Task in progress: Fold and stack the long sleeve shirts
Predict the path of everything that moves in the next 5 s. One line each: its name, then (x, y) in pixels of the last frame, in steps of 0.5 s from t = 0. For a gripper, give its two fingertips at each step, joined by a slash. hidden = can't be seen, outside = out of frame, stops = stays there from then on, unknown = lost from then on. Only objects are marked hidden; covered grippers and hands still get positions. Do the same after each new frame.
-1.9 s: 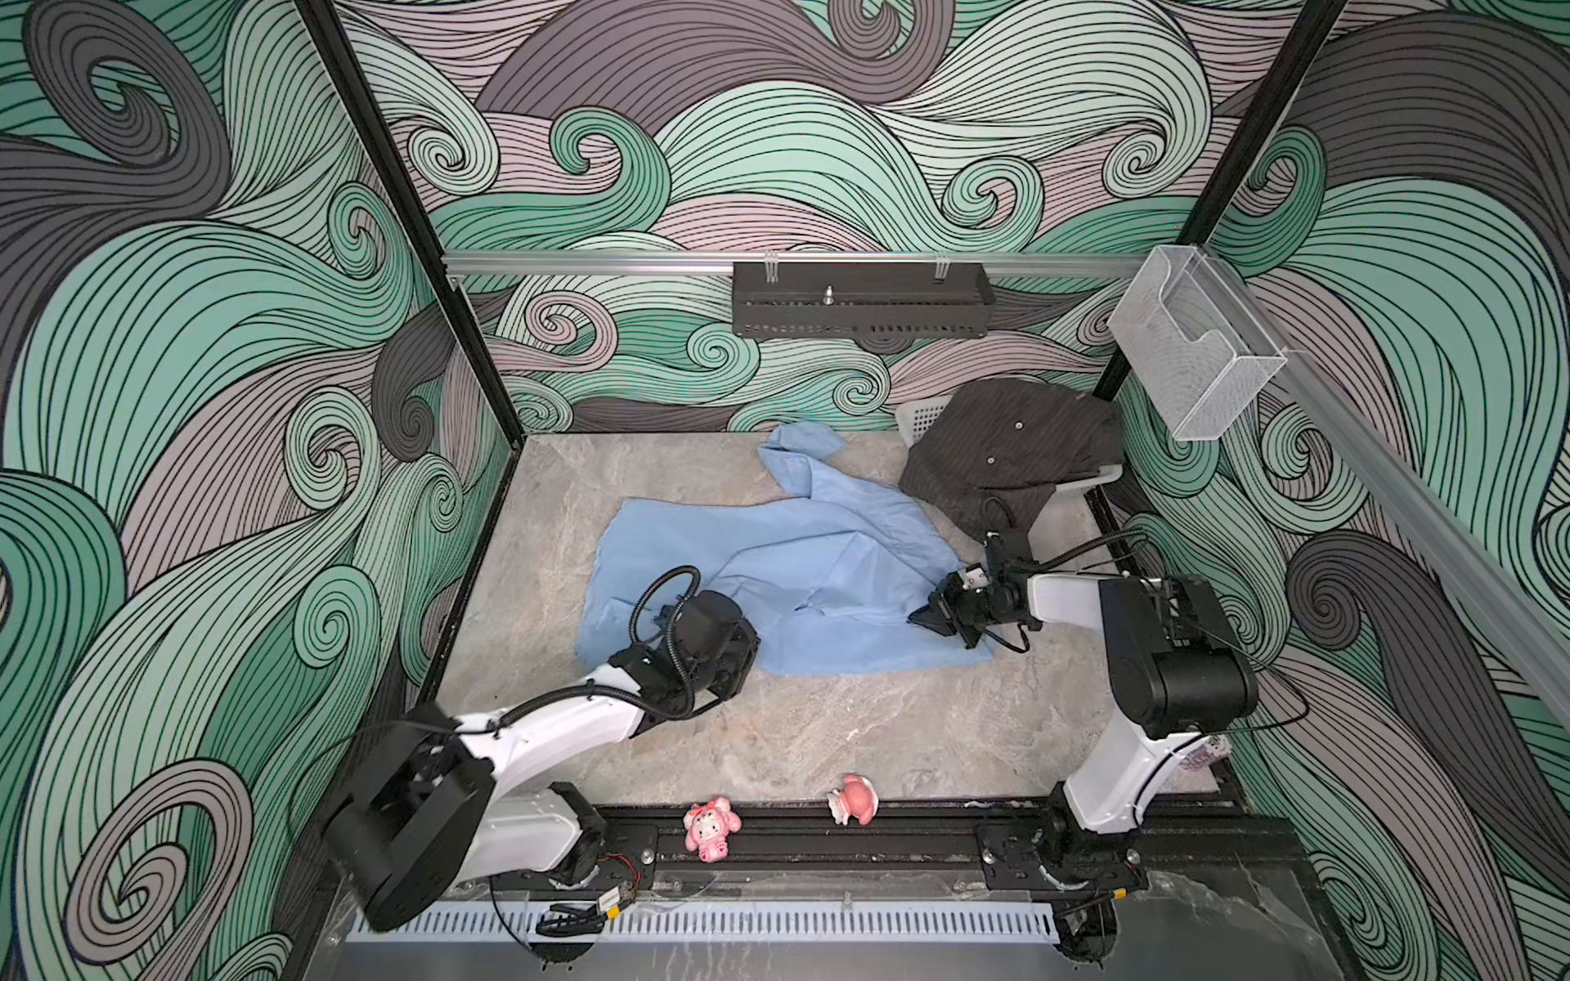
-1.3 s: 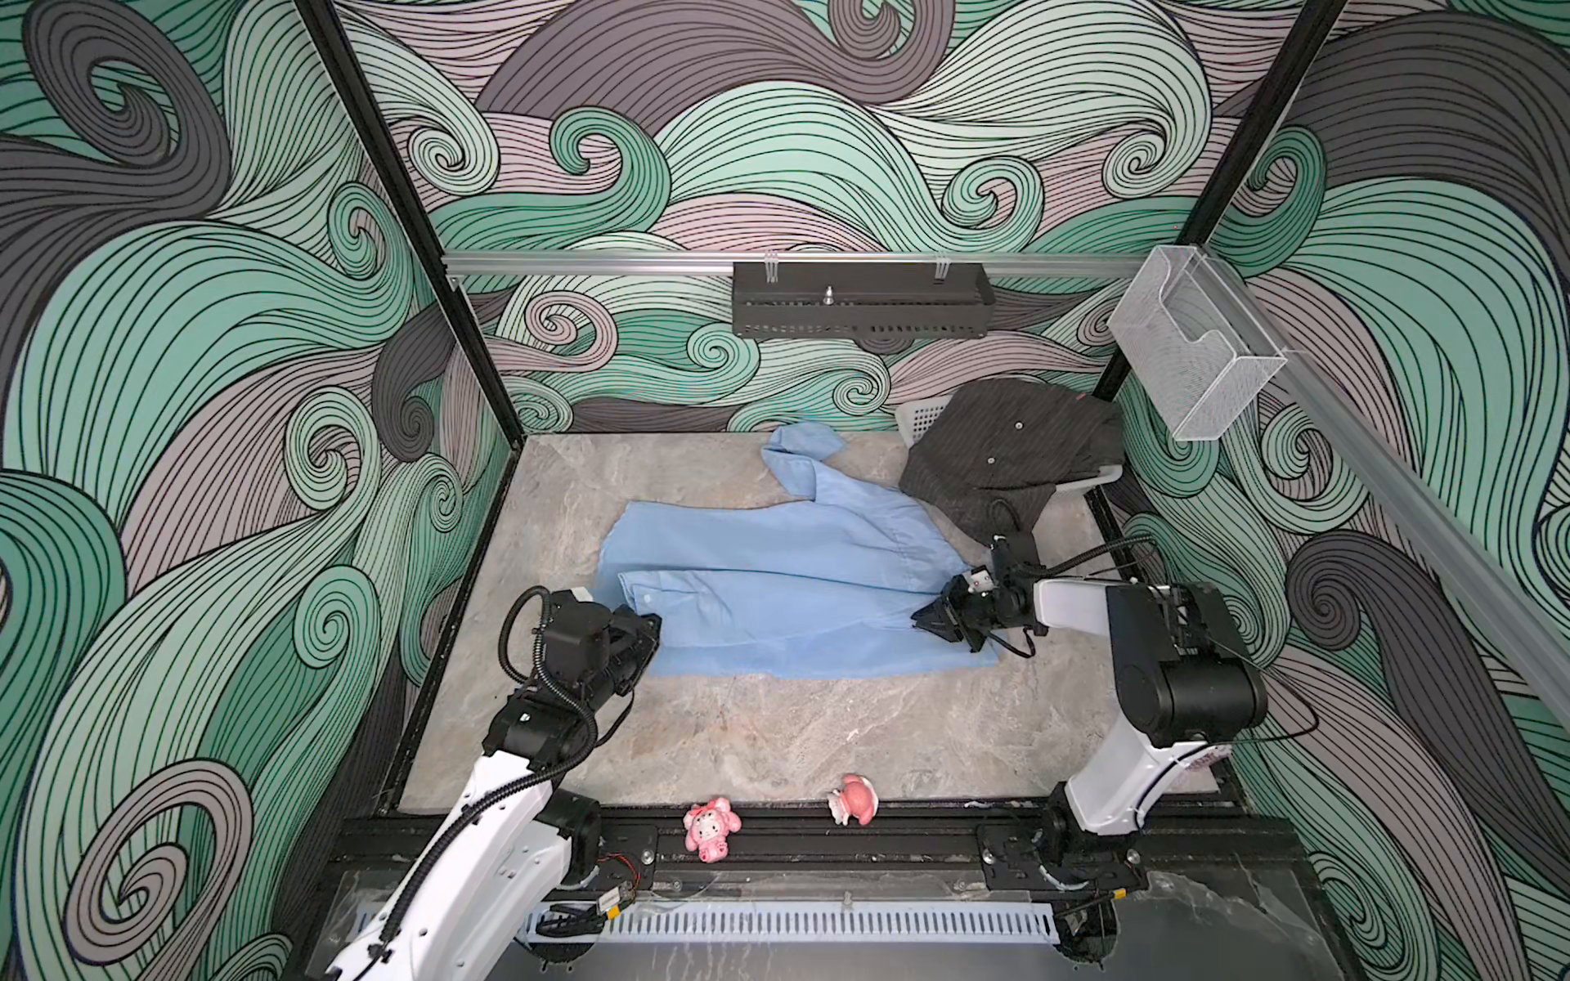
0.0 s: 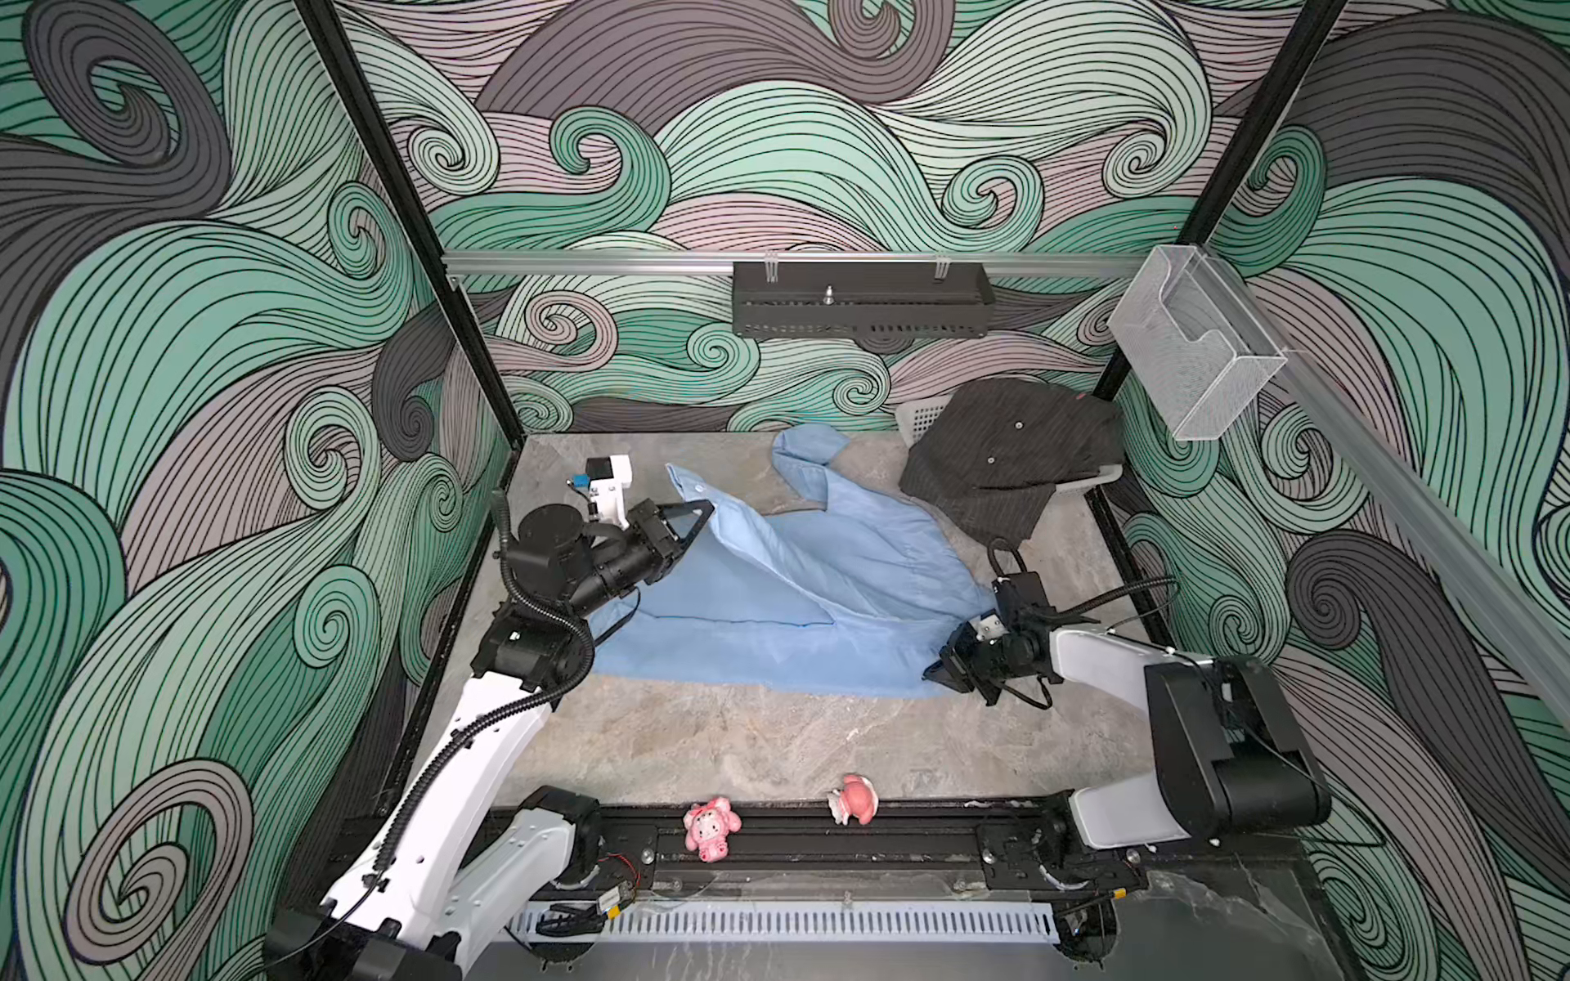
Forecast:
left gripper: (709, 503)/(711, 510) (656, 582)/(658, 590) (635, 626)/(638, 633) (623, 646)/(626, 656) (617, 644)/(621, 654) (618, 640)/(623, 650) (621, 638)/(625, 647) (621, 633)/(625, 643) (628, 639)/(630, 651) (640, 648)/(634, 666) (652, 657)/(638, 682)
right gripper: (922, 672)/(930, 679) (931, 664)/(936, 671) (932, 660)/(939, 668) (934, 660)/(939, 667) (937, 662)/(944, 669) (939, 655)/(954, 679) (930, 630)/(937, 638) (935, 657)/(942, 665) (929, 652)/(940, 660) (915, 665)/(933, 673) (900, 677)/(927, 687)

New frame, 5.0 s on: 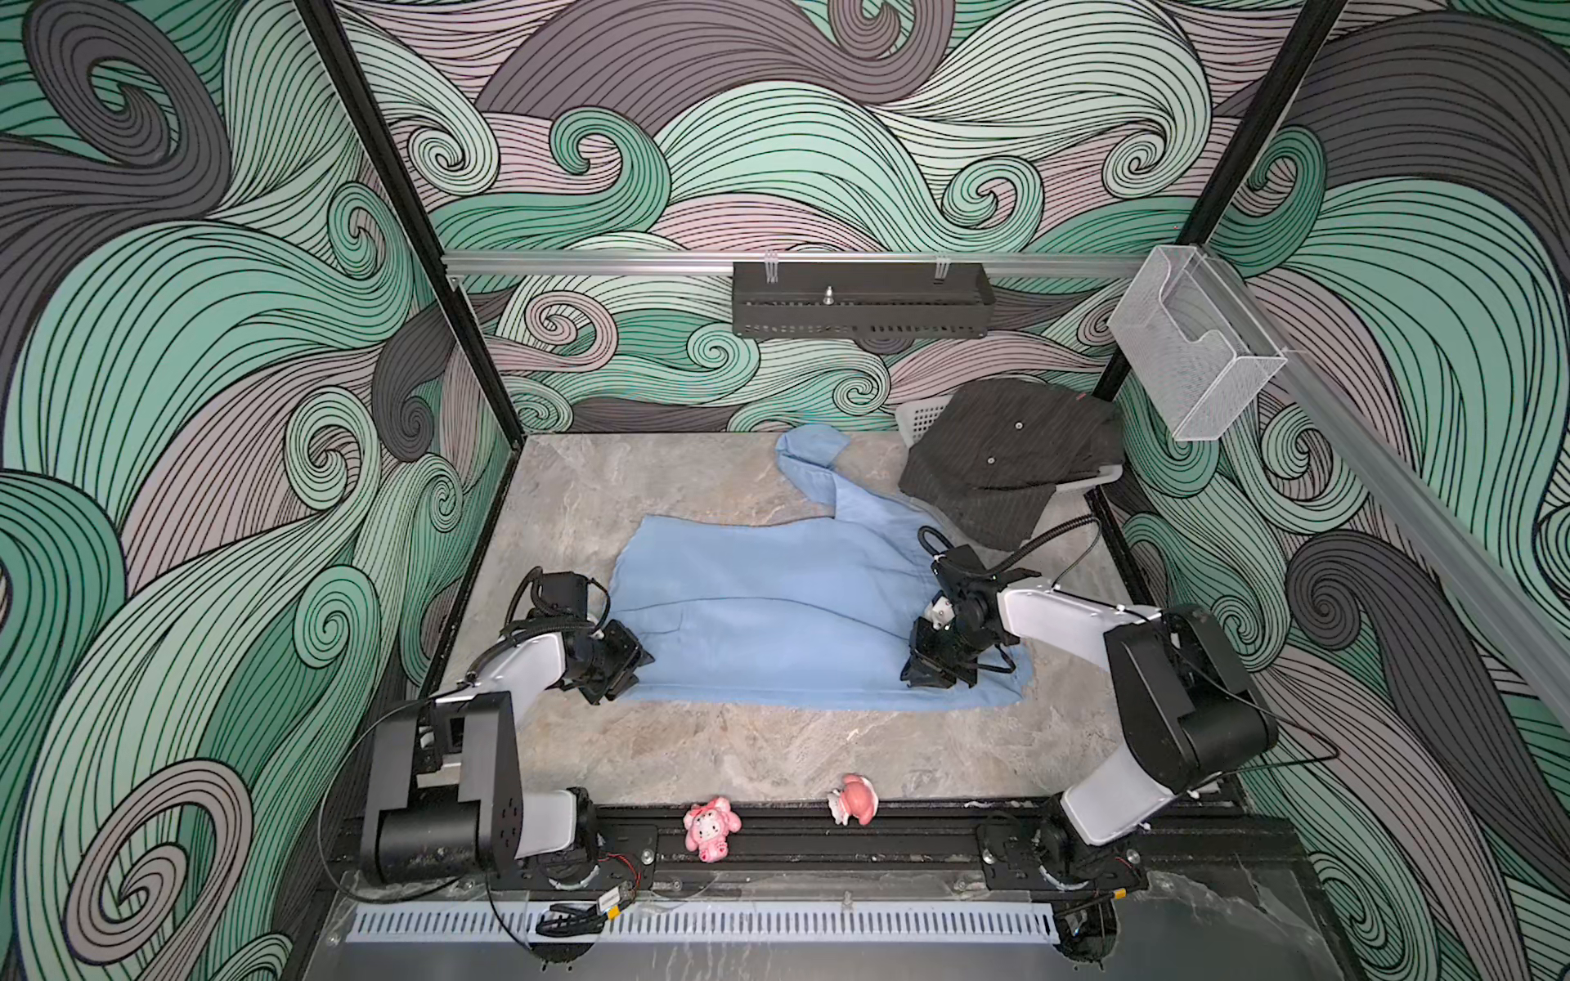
left gripper: (652, 657)/(638, 682) (638, 596)/(623, 620) (648, 515)/(621, 540) (660, 532)/(643, 544) (658, 544)/(651, 552) (659, 544)/(652, 552) (660, 544)/(652, 552) (660, 544)/(652, 552) (656, 538)/(648, 544) (657, 529)/(638, 544) (658, 521)/(639, 537)
right gripper: (900, 677)/(927, 687) (910, 623)/(935, 638) (886, 508)/(891, 522) (834, 468)/(836, 488) (817, 477)/(822, 497) (831, 463)/(834, 482) (832, 466)/(834, 486) (839, 456)/(841, 476) (857, 456)/(862, 468) stops

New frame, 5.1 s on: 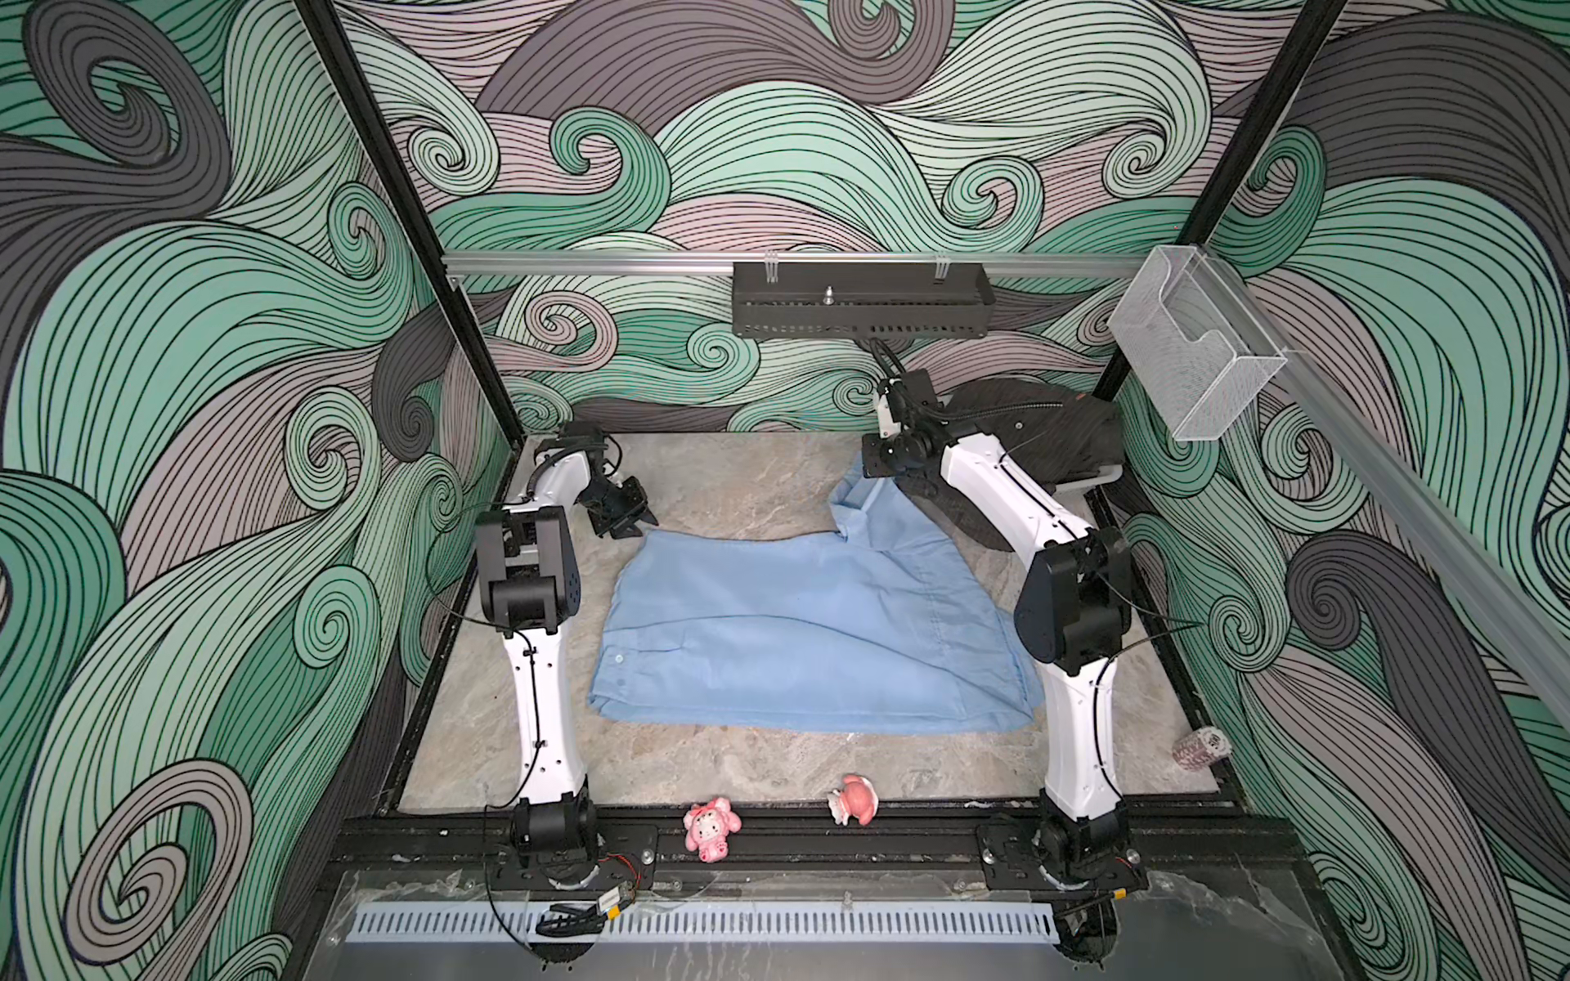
small pink toy: hidden hidden hidden hidden hidden (844, 571) (844, 571) (844, 571) (844, 571) (841, 562) (835, 540)
left gripper: (658, 520)/(640, 535) (650, 522)/(643, 530) (643, 525)/(635, 532) (643, 564)/(635, 571) (639, 606)/(632, 613) (635, 606)/(628, 613) (640, 608)/(625, 620) (651, 607)/(633, 620) (663, 606)/(640, 620) (668, 592)/(642, 608) (663, 559)/(634, 576)
right gripper: (863, 466)/(868, 476) (868, 468)/(873, 478) (898, 495)/(903, 505) (925, 562)/(930, 571) (944, 620)/(949, 630) (957, 655)/(962, 665) (945, 683)/(956, 693) (933, 665)/(952, 675) (922, 646)/(947, 658) (913, 616)/(940, 627) (908, 567)/(929, 577)

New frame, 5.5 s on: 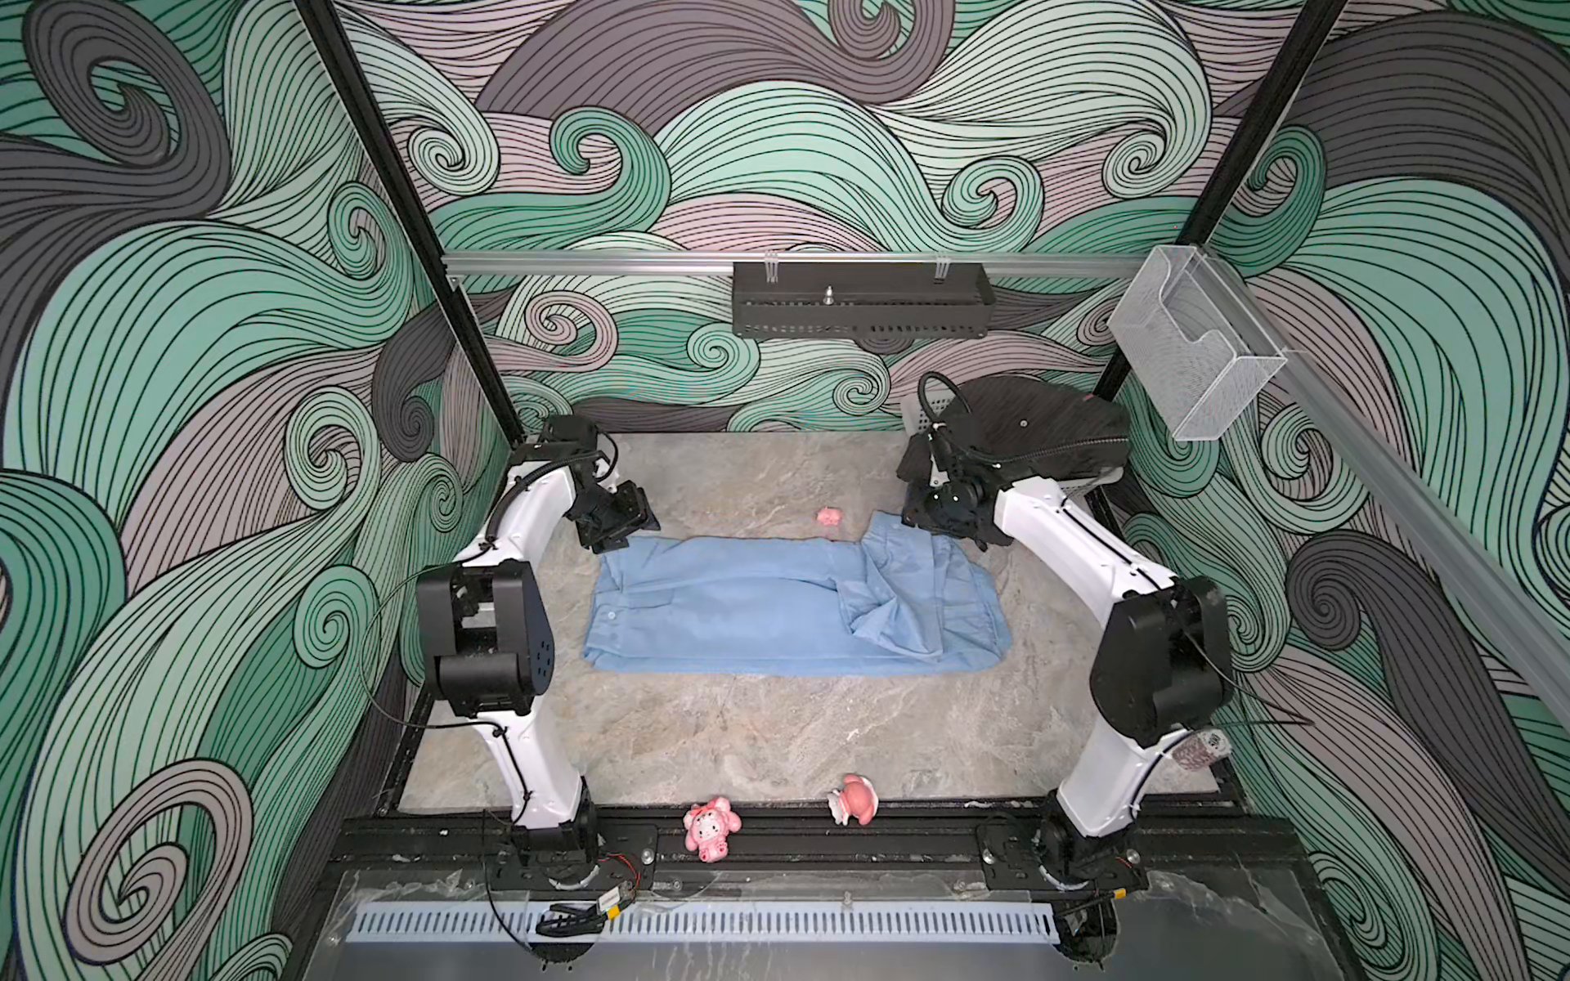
left gripper: (658, 525)/(625, 544) (661, 534)/(629, 553) (664, 543)/(632, 562) (667, 552)/(635, 571) (692, 587)/(666, 613) (716, 622)/(698, 654) (742, 631)/(729, 664) (769, 603)/(762, 625) (797, 575)/(796, 587) (831, 624)/(828, 633) (866, 692)/(860, 700)
right gripper: (903, 517)/(918, 527) (871, 539)/(885, 549) (839, 560)/(852, 570) (807, 581)/(819, 591) (796, 618)/(814, 634) (784, 655)/(808, 678) (800, 657)/(825, 687) (856, 607)/(877, 646) (911, 557)/(929, 604) (925, 556)/(939, 591) (929, 567)/(939, 585)

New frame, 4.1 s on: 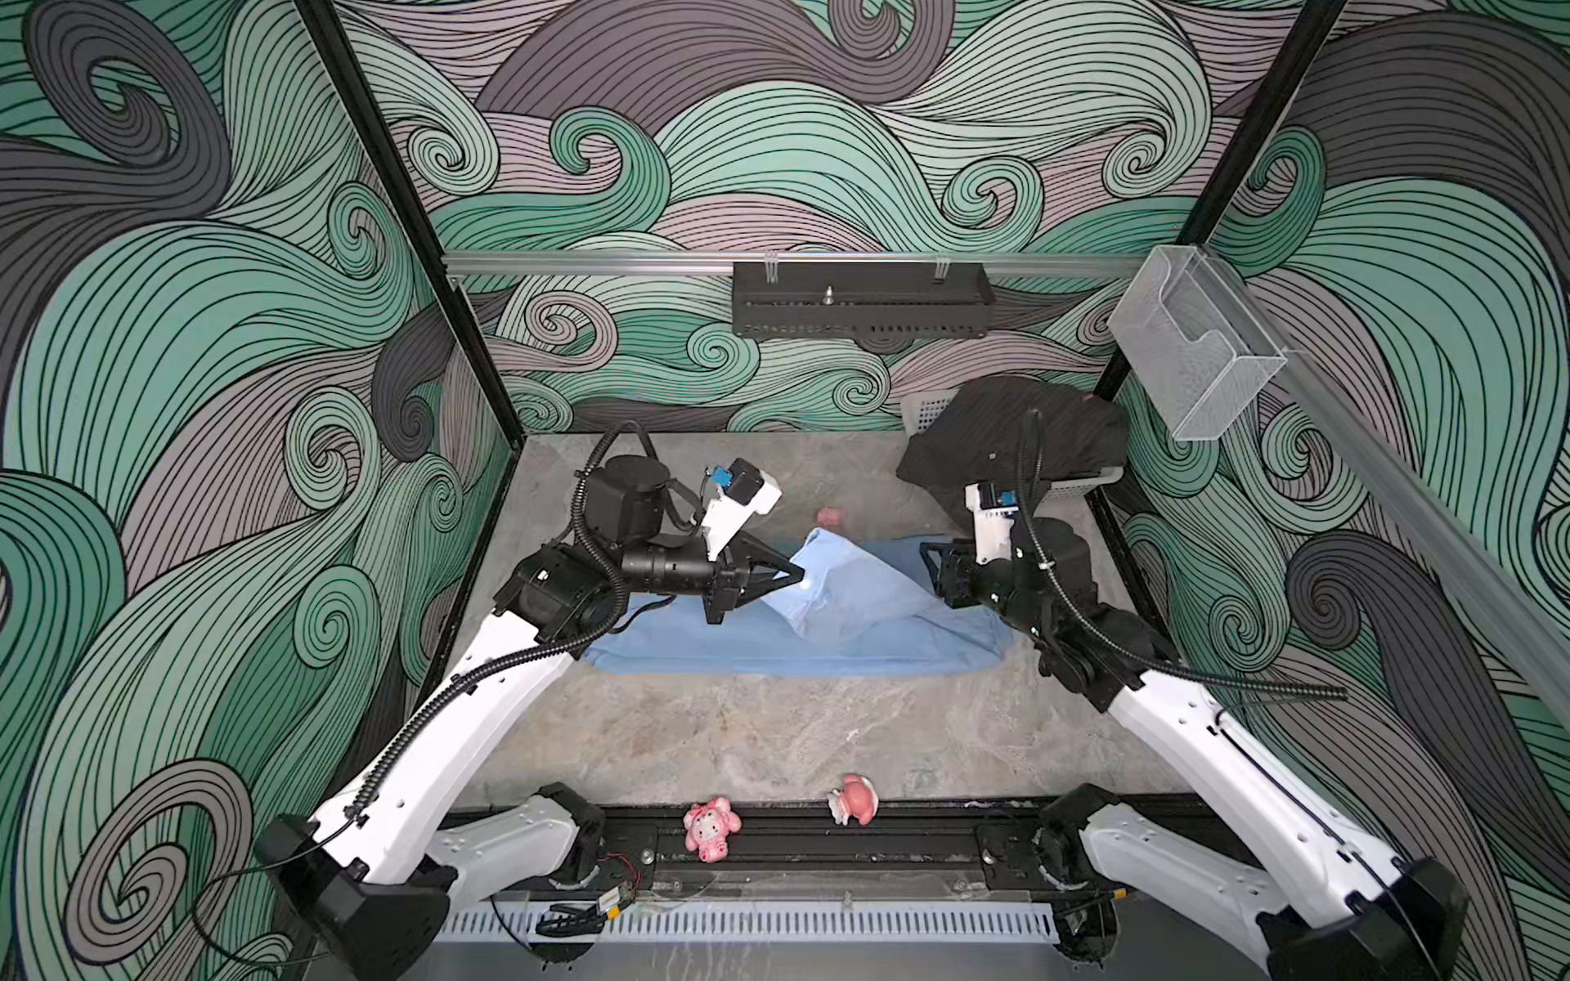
left gripper: (802, 569)/(802, 579) (838, 638)/(834, 646) (873, 706)/(866, 714) (866, 682)/(859, 689) (861, 679)/(854, 687) (861, 674)/(854, 682) (852, 646)/(845, 653) (796, 577)/(791, 585) (705, 538)/(702, 549) (661, 540)/(661, 555) (656, 544)/(656, 558)
right gripper: (922, 547)/(939, 596) (926, 558)/(939, 590) (930, 569)/(939, 584) (918, 574)/(932, 584) (922, 562)/(939, 571) (927, 552)/(947, 562) (925, 558)/(944, 568) (914, 560)/(934, 569) (922, 564)/(941, 574) (925, 561)/(945, 571) (925, 547)/(945, 557)

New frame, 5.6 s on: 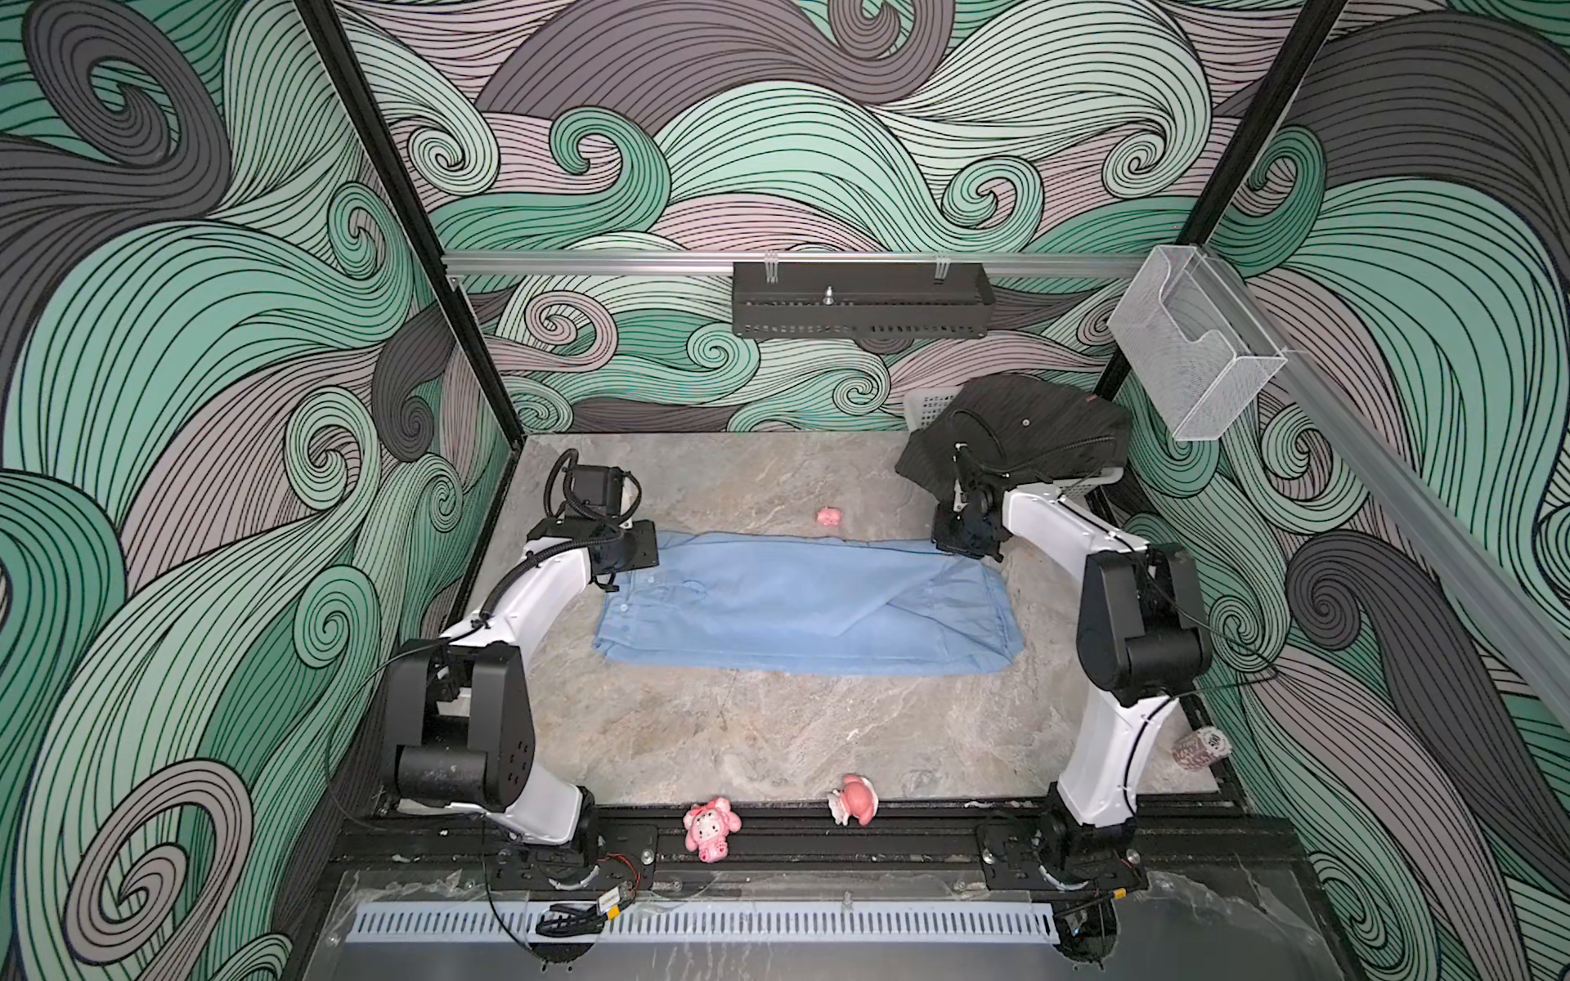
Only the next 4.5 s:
light blue long sleeve shirt: (805, 603) (805, 603) (790, 610) (755, 619) (747, 615) (776, 613) (793, 614) stops
small pink toy: (829, 517) (829, 517) (826, 516) (800, 503) (756, 486) (738, 483) (738, 483) (738, 483) (727, 483) (709, 483)
left gripper: (655, 535)/(655, 564) (672, 530)/(663, 552) (695, 600)/(674, 616) (685, 646)/(667, 666) (707, 661)/(689, 680) (753, 668)/(735, 689) (777, 633)/(753, 657) (764, 614)/(725, 634) (756, 673)/(715, 695) (770, 640)/(726, 667)
right gripper: (935, 544)/(957, 554) (933, 572)/(954, 589) (907, 620)/(934, 633) (874, 570)/(900, 579) (843, 527)/(868, 534) (835, 496)/(858, 504) (856, 523)/(881, 533) (862, 582)/(899, 591) (834, 549)/(871, 557) (844, 537)/(878, 544)

